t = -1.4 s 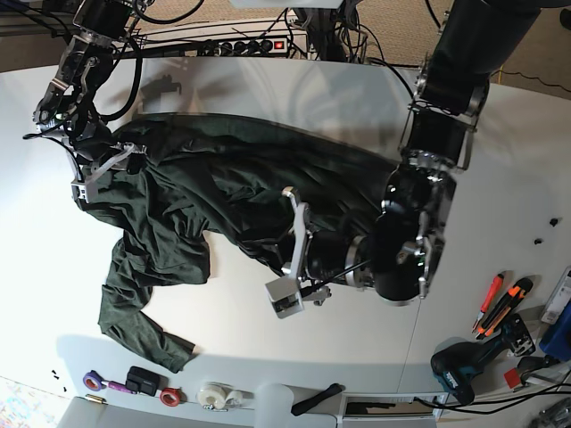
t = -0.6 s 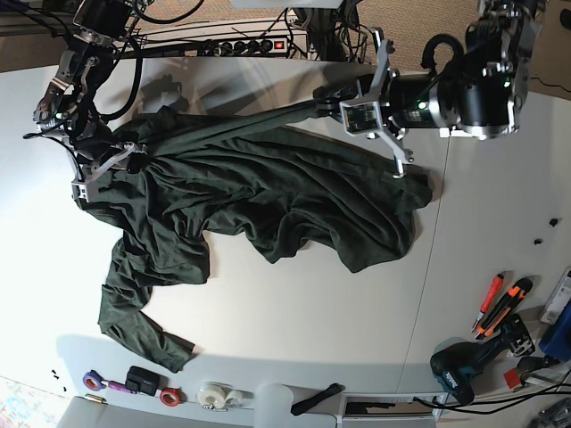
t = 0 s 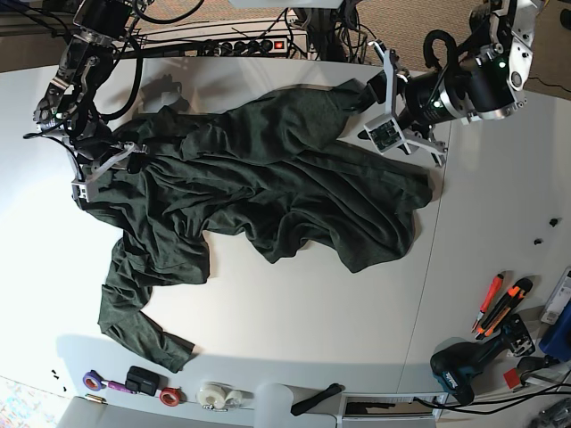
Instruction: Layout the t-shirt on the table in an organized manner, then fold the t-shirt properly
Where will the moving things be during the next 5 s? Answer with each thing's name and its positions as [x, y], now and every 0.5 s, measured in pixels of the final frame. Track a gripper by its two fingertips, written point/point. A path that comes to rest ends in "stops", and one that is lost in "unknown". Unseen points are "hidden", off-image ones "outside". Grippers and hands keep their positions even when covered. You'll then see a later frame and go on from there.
robot's left gripper: [360, 136]/[347, 115] [365, 112]/[351, 97] [364, 110]/[351, 96] [393, 127]/[392, 126] [396, 106]/[395, 104] [418, 122]/[417, 121] [413, 119]/[396, 99] stops
robot's right gripper: [144, 152]/[126, 149] [144, 152]/[126, 149] [144, 152]/[126, 149] [144, 152]/[126, 150] [144, 152]/[126, 149] [144, 152]/[126, 150] [145, 152]/[127, 151] [150, 144]/[130, 145] [129, 178]/[109, 176] [121, 154]/[102, 149] [128, 155]/[109, 152]

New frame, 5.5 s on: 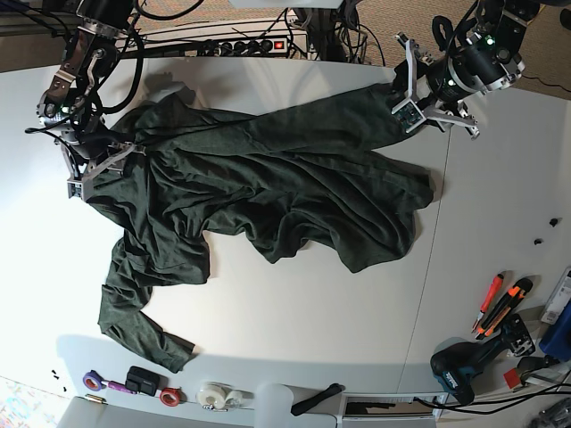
robot's left gripper: [410, 121]/[393, 100] [401, 117]/[384, 96] [401, 117]/[384, 96] [401, 117]/[384, 97] [401, 117]/[384, 97] [399, 134]/[381, 113] [386, 151]/[367, 131] [395, 137]/[377, 119] [394, 193]/[375, 175] [388, 184]/[387, 183] [400, 163]/[399, 162]
robot's right gripper: [134, 164]/[115, 161] [131, 157]/[120, 155] [121, 152]/[120, 152] [84, 118]/[83, 118] [87, 105]/[76, 104] [89, 157]/[78, 155] [131, 231]/[109, 230] [146, 255]/[126, 255] [122, 239]/[121, 239] [121, 239]/[120, 239] [104, 236]/[104, 236]

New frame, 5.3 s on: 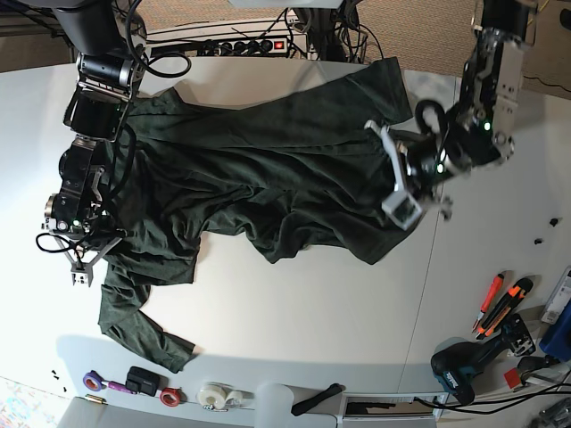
robot's left gripper: [364, 202]/[363, 201] [333, 258]/[332, 258] [295, 241]/[295, 240] [321, 252]/[320, 251] [340, 265]/[339, 264] [346, 292]/[335, 286] [355, 270]/[346, 265] [287, 263]/[286, 262] [295, 204]/[282, 186] [316, 264]/[299, 248] [309, 257]/[292, 244]
robot's right gripper: [102, 235]/[101, 235] [102, 234]/[101, 234] [102, 234]/[101, 234] [100, 223]/[99, 223] [89, 222]/[88, 222] [88, 222]/[88, 222] [90, 223]/[89, 222] [90, 223]/[89, 223] [92, 215]/[91, 215] stops

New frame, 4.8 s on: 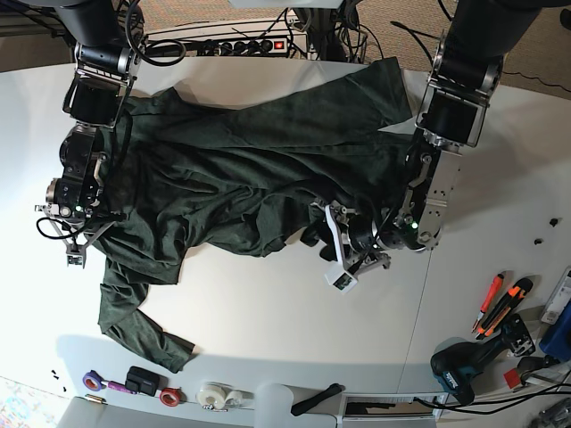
robot's left gripper: [321, 258]/[305, 244] [275, 248]/[258, 233] [277, 246]/[260, 233] [272, 244]/[271, 243] [339, 290]/[338, 289] [315, 287]/[293, 270] [352, 285]/[337, 276] [367, 268]/[354, 261] [310, 256]/[309, 255] [263, 232]/[262, 231] [342, 285]/[322, 277]

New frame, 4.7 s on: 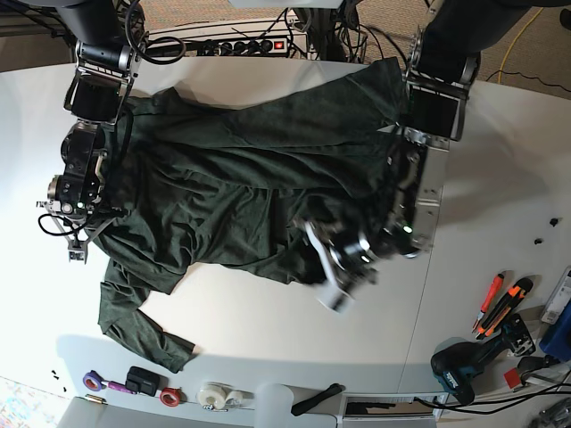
robot's left gripper: [302, 279]/[282, 267] [328, 252]/[308, 244] [302, 261]/[300, 260] [244, 211]/[243, 209] [250, 223]/[238, 200] [277, 251]/[263, 232] [271, 224]/[257, 204] [269, 212]/[255, 193] [272, 209]/[258, 189] [260, 192]/[259, 191] [328, 283]/[327, 282]

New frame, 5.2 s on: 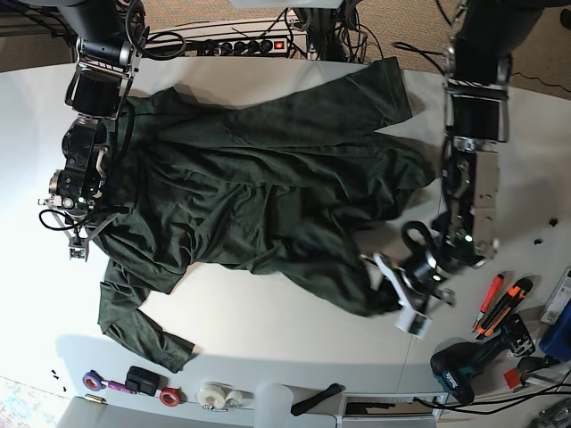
dark green long-sleeved t-shirt: [250, 186] [252, 191] [257, 202] [257, 202] [257, 202] [257, 202] [255, 202] [254, 202] [254, 202] [253, 202] [245, 201]
robot's left gripper: [373, 313]/[371, 313] [368, 333]/[367, 332] [416, 363]/[392, 353] [398, 330]/[374, 318] [406, 310]/[385, 302] [470, 310]/[469, 310] [444, 206]/[444, 206] [415, 199]/[414, 198] [394, 180]/[393, 179] [414, 178]/[413, 177] [414, 178]/[413, 177]
robot's right gripper: [96, 210]/[95, 210] [96, 210]/[95, 210] [96, 210]/[95, 210] [97, 213]/[96, 213] [87, 236]/[64, 233] [85, 252]/[84, 252] [83, 186]/[83, 186] [90, 160]/[89, 160] [101, 158]/[100, 158] [91, 147]/[91, 146] [65, 123]/[65, 122]

